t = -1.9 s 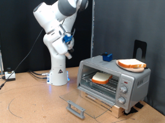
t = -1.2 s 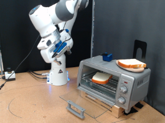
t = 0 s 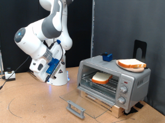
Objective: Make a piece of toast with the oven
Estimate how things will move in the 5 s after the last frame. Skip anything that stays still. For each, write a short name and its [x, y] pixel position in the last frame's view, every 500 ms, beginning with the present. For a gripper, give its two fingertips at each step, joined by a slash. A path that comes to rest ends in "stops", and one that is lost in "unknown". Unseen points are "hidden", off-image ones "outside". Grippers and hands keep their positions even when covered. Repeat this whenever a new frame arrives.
glass oven door with grey handle: [86, 102] [86, 102] [86, 102] [86, 102] [86, 101] [86, 99] [88, 94] [90, 91] [91, 90] [91, 90] [94, 86]
gripper: [55, 77]/[63, 65] [59, 83]/[67, 71] [61, 94]/[69, 83] [63, 102]/[72, 91] [65, 101]/[73, 90] [66, 93]/[72, 80] [72, 85]/[77, 73] [73, 81]/[78, 69] [73, 80]/[77, 67] [73, 80]/[77, 67] [76, 71]/[83, 60]

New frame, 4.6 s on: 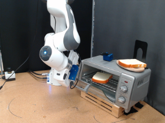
glass oven door with grey handle: [91, 89] [92, 89] [86, 99] [86, 102] [86, 102] [86, 102] [86, 102] [86, 102] [86, 102] [86, 102] [86, 98]
gripper: [73, 79]/[78, 67] [75, 69]/[82, 58] [74, 63]/[82, 52] [71, 70]/[80, 59] [60, 77]/[70, 67] [57, 82]/[66, 71] [53, 86]/[62, 75] [47, 96]/[57, 86] [53, 100]/[62, 91] [61, 97]/[68, 87] [63, 90]/[69, 79]

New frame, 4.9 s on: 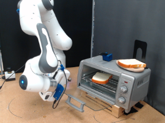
glass oven door with grey handle: [86, 99] [87, 96] [88, 93] [91, 90] [95, 85] [97, 82] [99, 81] stops
gripper: [63, 92]/[70, 82] [64, 86]/[71, 74] [69, 82]/[76, 70] [71, 79]/[78, 68] [74, 73]/[80, 61] [77, 68]/[83, 57] [75, 68]/[81, 57] [71, 70]/[77, 58] [69, 64]/[72, 51] [62, 66]/[66, 52] [69, 67]/[71, 53]

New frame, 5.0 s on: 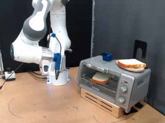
gripper: [69, 67]/[71, 53] [75, 73]/[77, 58] [84, 73]/[84, 57] [92, 79]/[93, 63] [98, 77]/[99, 62] [104, 89]/[106, 74] [104, 89]/[104, 73] [101, 101]/[101, 85] [105, 104]/[105, 88] [111, 106]/[111, 91] [116, 107]/[116, 92]

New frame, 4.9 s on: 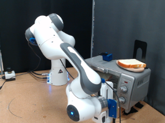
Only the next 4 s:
gripper: [114, 107]/[115, 92] [119, 107]/[119, 92] [119, 107]/[120, 92] [120, 103]/[121, 98] [120, 102]/[120, 100] [121, 102]/[120, 100] [121, 102]/[120, 100] [121, 102]/[120, 100] [121, 105]/[117, 93]

